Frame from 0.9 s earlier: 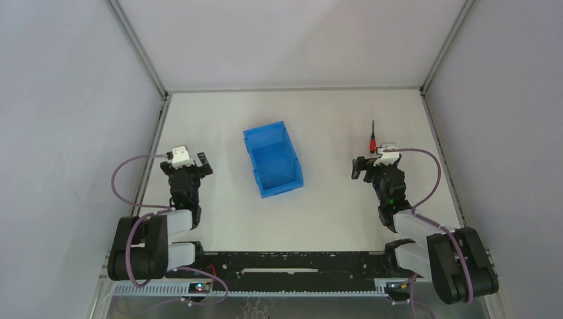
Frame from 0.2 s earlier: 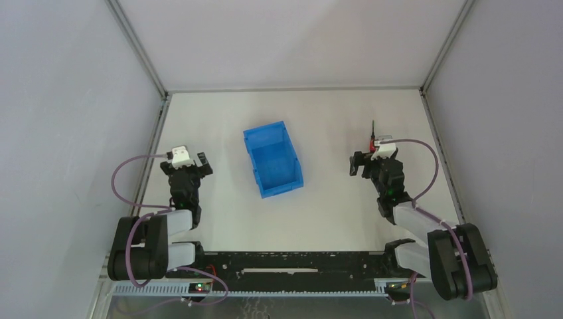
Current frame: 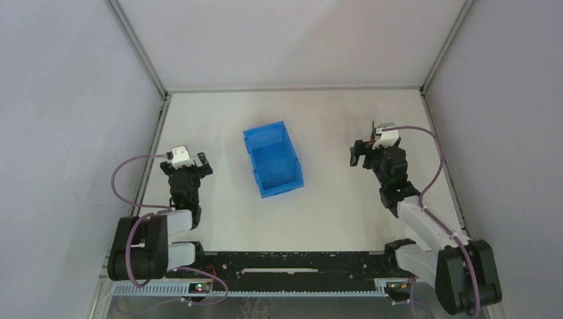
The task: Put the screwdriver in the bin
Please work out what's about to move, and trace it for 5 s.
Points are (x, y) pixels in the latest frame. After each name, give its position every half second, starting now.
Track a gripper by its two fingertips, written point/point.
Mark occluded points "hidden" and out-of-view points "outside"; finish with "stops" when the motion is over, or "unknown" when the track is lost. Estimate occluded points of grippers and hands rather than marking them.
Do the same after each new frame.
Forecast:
red-handled screwdriver: (373, 137) (373, 137) (373, 137) (373, 137) (373, 137) (373, 137) (373, 137) (374, 130) (383, 112) (393, 91) (383, 92)
right gripper: (353, 165)/(387, 167) (366, 146)/(406, 149) (374, 134)/(417, 138) (369, 128)/(408, 131) (362, 131)/(395, 134) (358, 139)/(386, 143) (360, 143)/(382, 146) (366, 138)/(380, 140) (376, 124)/(385, 126) (383, 115)/(393, 118) (376, 122)/(387, 124)

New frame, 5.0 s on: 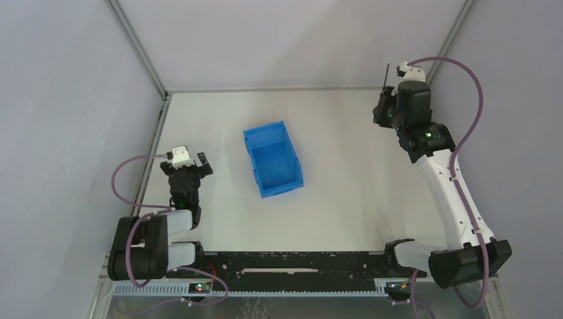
red-handled screwdriver: (383, 92) (328, 103) (292, 112) hidden (272, 167) stops
right gripper: (376, 122)/(387, 124) (327, 129)/(338, 129) (294, 136)/(304, 135) (276, 154)/(285, 152) (273, 173)/(281, 170) (269, 178)/(283, 174) (265, 178)/(287, 172) (263, 172)/(289, 165) (254, 154)/(286, 146) (254, 144)/(290, 137) (294, 126)/(330, 122)

